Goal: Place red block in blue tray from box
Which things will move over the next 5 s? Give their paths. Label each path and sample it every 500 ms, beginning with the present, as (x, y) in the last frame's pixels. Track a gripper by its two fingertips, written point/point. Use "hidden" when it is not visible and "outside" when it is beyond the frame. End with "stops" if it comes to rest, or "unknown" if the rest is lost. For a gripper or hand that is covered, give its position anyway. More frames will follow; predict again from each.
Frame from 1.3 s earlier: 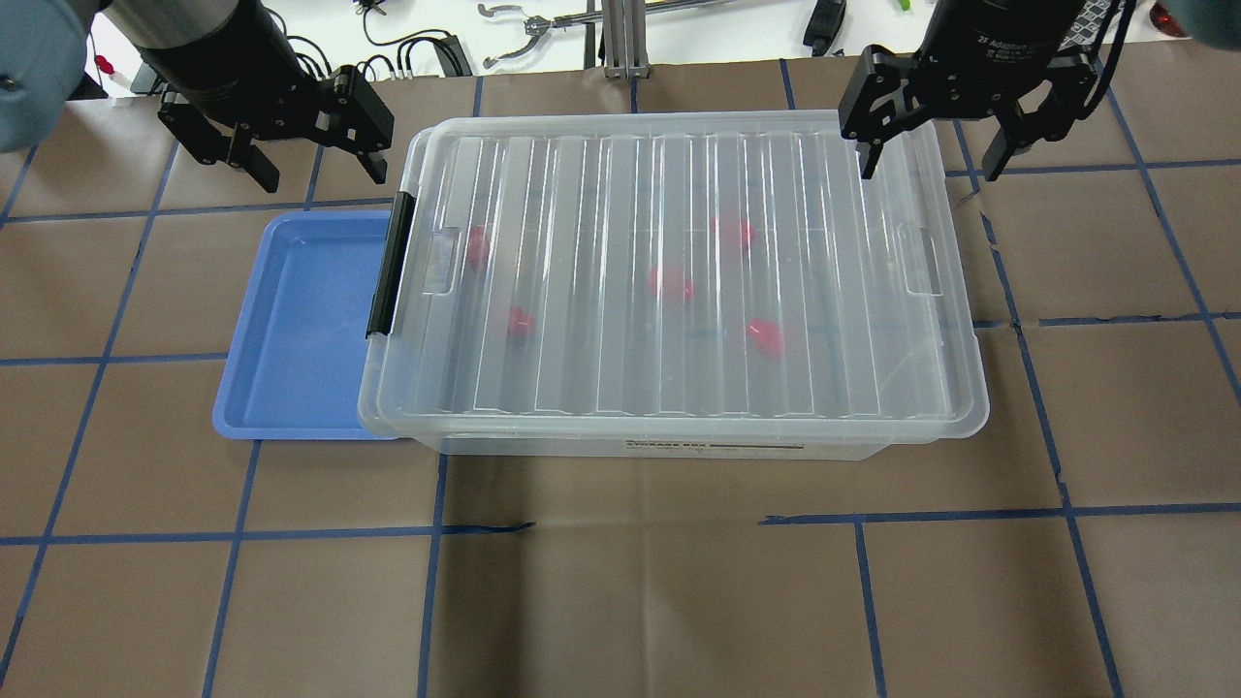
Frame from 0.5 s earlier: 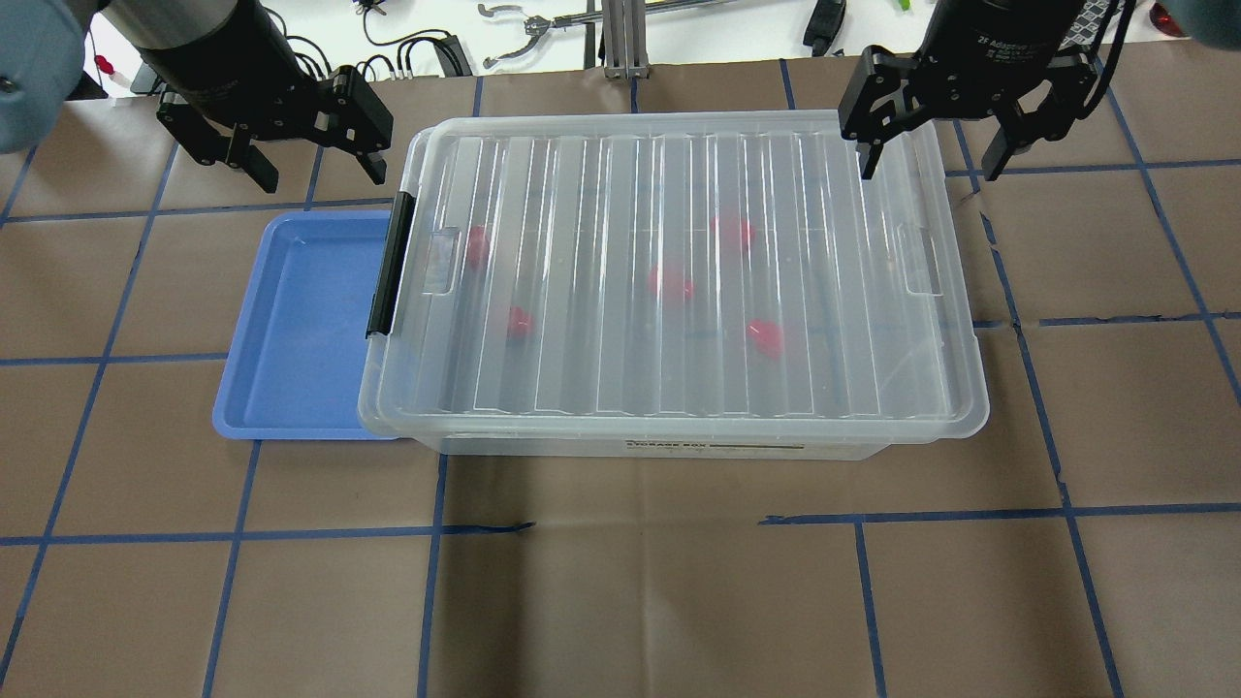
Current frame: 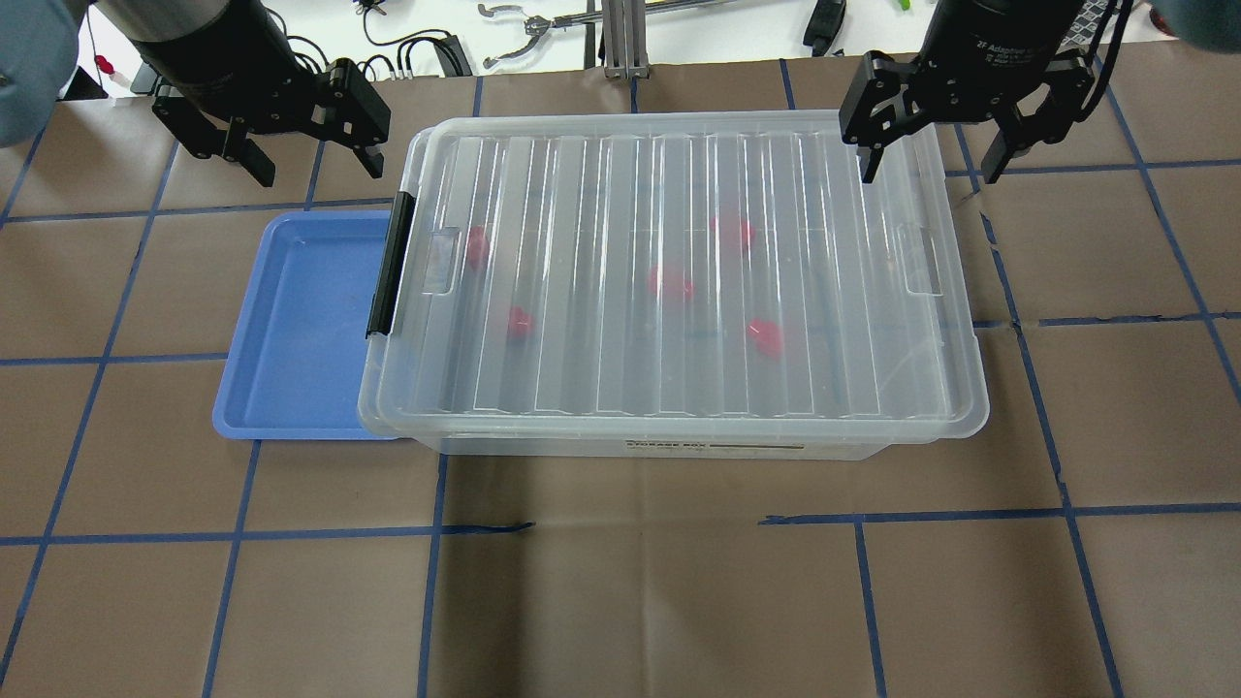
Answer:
clear plastic box lid: (681, 269) (681, 269) (681, 269) (681, 269) (681, 269) (688, 269) (717, 269) (742, 268) (757, 267) (769, 266) (792, 267)
robot's left gripper: (277, 178)/(376, 169) (277, 177)/(376, 168) (276, 177)/(375, 169) (276, 178)/(375, 169) (277, 178)/(376, 169) (277, 177)/(376, 168) (275, 177)/(375, 168) (277, 176)/(375, 171) (291, 175)/(379, 195) (314, 171)/(380, 216) (329, 169)/(362, 236)
robot's right gripper: (869, 176)/(980, 177) (885, 189)/(988, 188) (934, 213)/(1029, 215) (931, 244)/(1021, 244) (938, 274)/(1027, 273) (948, 286)/(1036, 285) (978, 281)/(1067, 276) (1007, 280)/(1095, 273) (1021, 277)/(1110, 266) (1032, 272)/(1122, 257) (1056, 284)/(1145, 269)

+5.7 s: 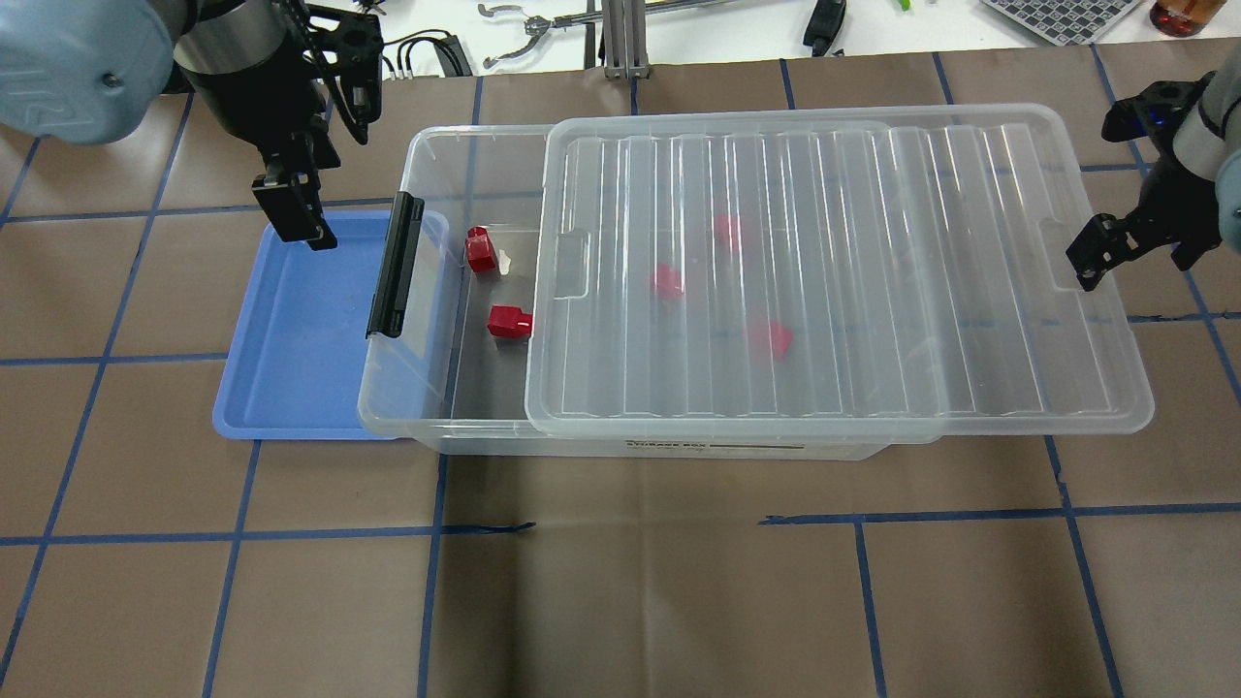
clear plastic box lid: (828, 268) (848, 268) (868, 268) (888, 269) stops
red block: (512, 322) (512, 322) (512, 322) (512, 322) (512, 322) (512, 322) (512, 322) (508, 305) (492, 275) (415, 216) (308, 227)
robot's left gripper: (331, 170)/(329, 244) (388, 169)/(384, 240) (448, 200)/(441, 265) (487, 236)/(480, 294) (499, 269)/(493, 327) (507, 286)/(498, 343) (509, 300)/(503, 338) (505, 296)/(503, 319) (486, 270)/(483, 294) (411, 211)/(409, 238) (298, 218)/(294, 243)
robot's right gripper: (1087, 282)/(1175, 264) (1109, 281)/(1199, 262) (1134, 283)/(1224, 265) (1155, 285)/outside (1165, 252)/outside (1112, 173)/(1219, 165) (987, 144)/(1098, 141) (881, 158)/(990, 158) (876, 161)/(984, 161) (877, 163)/(985, 164) (900, 162)/(1007, 164)

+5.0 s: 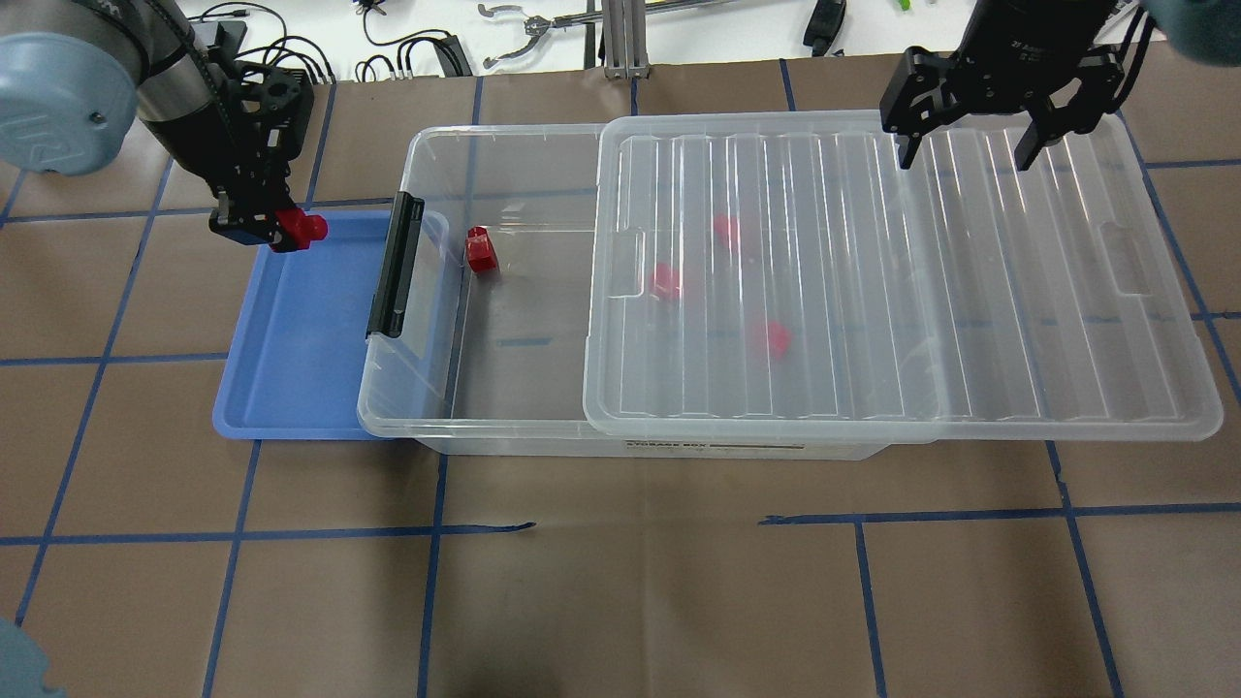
clear plastic box lid: (888, 269) (888, 269) (888, 269) (888, 269) (888, 269) (888, 269) (883, 269) (859, 269) (824, 269) (794, 269) (763, 269)
red block: (299, 229) (318, 275) (333, 312) (339, 320) stops
robot's left gripper: (298, 222)/(293, 247) (314, 267)/(307, 290) (329, 304)/(325, 326) (338, 298)/(331, 335) (317, 255)/(308, 316) (277, 204)/(259, 271) (243, 192)/(241, 257) (288, 191)/(327, 241) (322, 200)/(405, 219) (303, 201)/(400, 198) (291, 199)/(390, 193)
robot's right gripper: (905, 161)/(1012, 163) (988, 152)/(1095, 151) (1108, 158)/(1215, 159) (1192, 186)/outside (1214, 243)/outside (1196, 269)/outside (1179, 276)/outside (1154, 291)/outside (1118, 288)/(1206, 291) (1084, 289)/(1169, 292) (1052, 285)/(1138, 287)

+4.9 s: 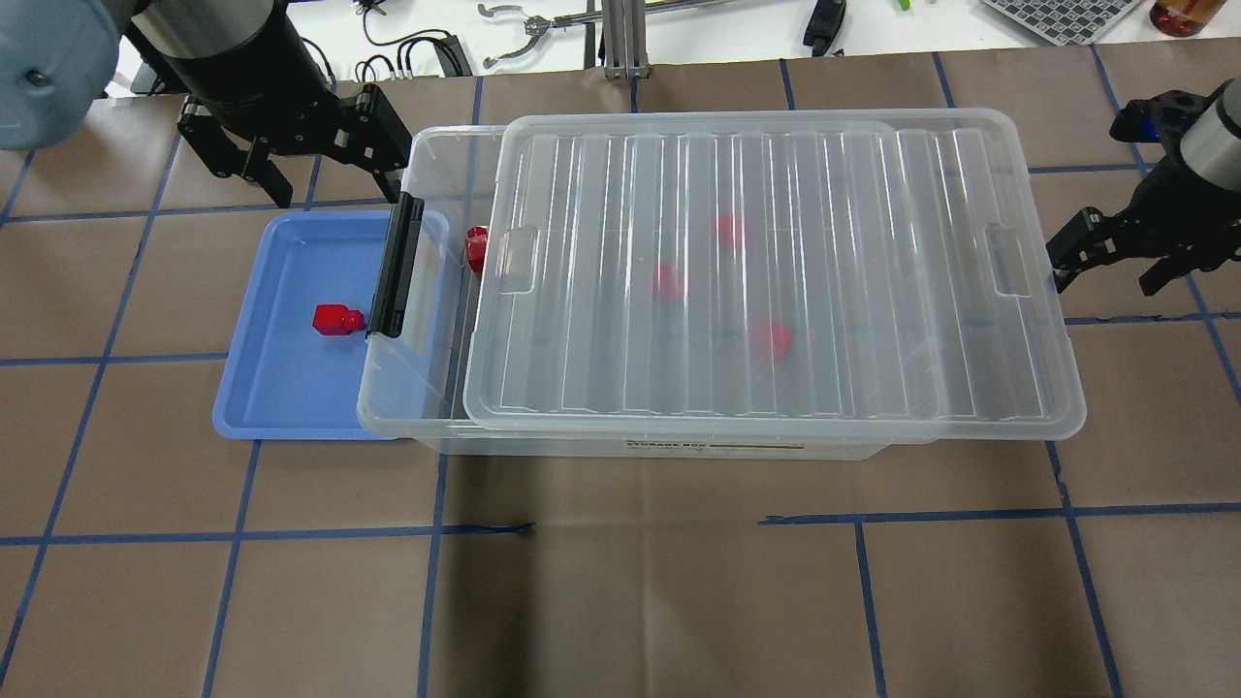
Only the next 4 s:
clear plastic box lid: (768, 269) (747, 269) (726, 269) (708, 269) (692, 269) stops
robot's right gripper: (1058, 285)/(1143, 288) (1035, 289)/(1118, 292) (1011, 291)/(1093, 294) (990, 289)/(1070, 293) (975, 293)/(1054, 295) (971, 284)/(1050, 288) (987, 218)/(1074, 219) (902, 176)/(999, 182) (845, 181)/(948, 188)

